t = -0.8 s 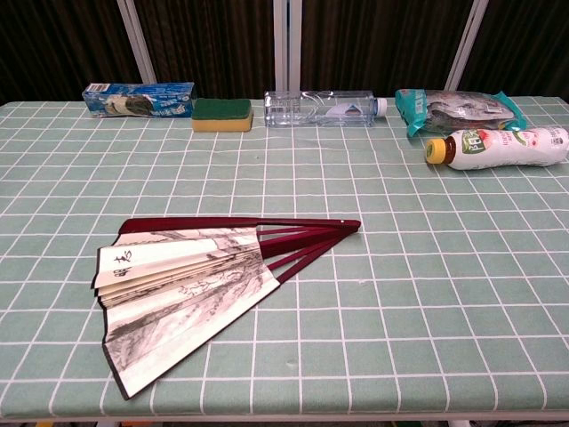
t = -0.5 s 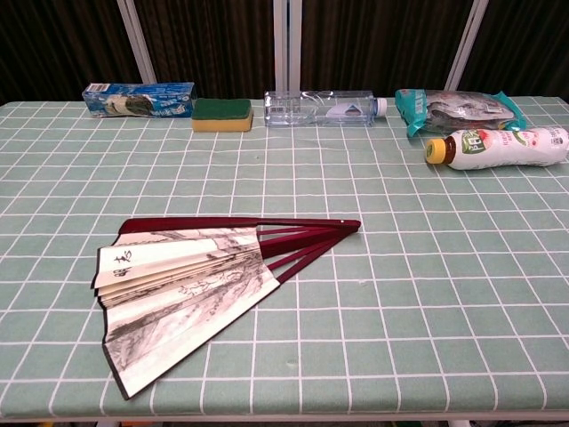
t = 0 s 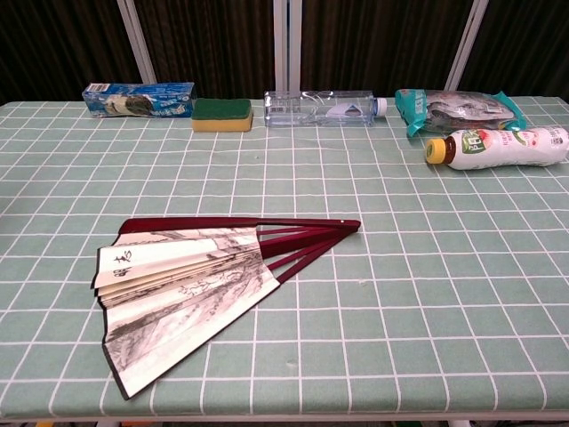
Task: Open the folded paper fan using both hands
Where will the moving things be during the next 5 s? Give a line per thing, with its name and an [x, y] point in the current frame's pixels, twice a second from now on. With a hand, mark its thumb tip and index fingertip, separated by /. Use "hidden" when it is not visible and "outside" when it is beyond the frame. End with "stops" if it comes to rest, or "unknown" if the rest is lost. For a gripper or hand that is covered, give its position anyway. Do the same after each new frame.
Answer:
paper folding fan with dark red ribs: [197, 281] [197, 281] [197, 281] [197, 281] [197, 282] [196, 283] [169, 247] [112, 158] [150, 111] [180, 79] [185, 74]
left robot hand: outside [148, 173]/[186, 137] [192, 204]/[215, 177] [216, 223]/[227, 203] [225, 233]/[230, 215] [229, 236]/[223, 220] [210, 194]/[196, 178] [168, 97]/[148, 82] outside outside outside
right robot hand: outside outside outside outside outside outside outside outside outside [370, 127]/[334, 77] [326, 111]/[317, 81]

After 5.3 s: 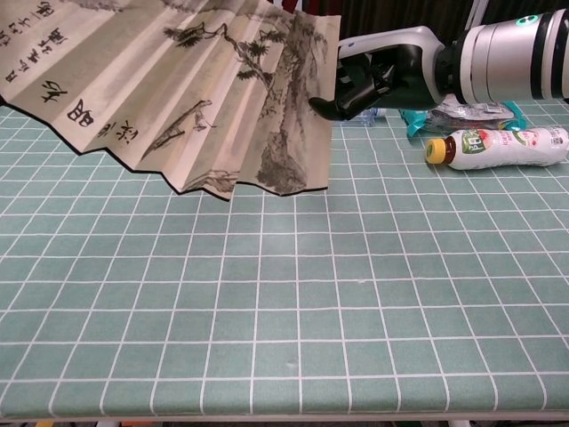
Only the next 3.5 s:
paper folding fan with dark red ribs: [187, 71] [210, 77] [235, 61] [246, 79] [256, 111] [251, 176] [245, 205] [246, 220]
left robot hand: outside [149, 7]/[127, 0] [135, 32]/[113, 16] [126, 82]/[107, 60] [132, 127]/[116, 108] [136, 187]/[123, 156] [140, 254]/[191, 180] [161, 245]/[212, 158]
right robot hand: [310, 101]/[317, 85] [345, 77]/[346, 60] [395, 25]/[403, 14] [420, 29]/[421, 13] [433, 70]/[421, 49] [440, 133]/[406, 105] [450, 185]/[409, 115] [498, 169]/[462, 86]

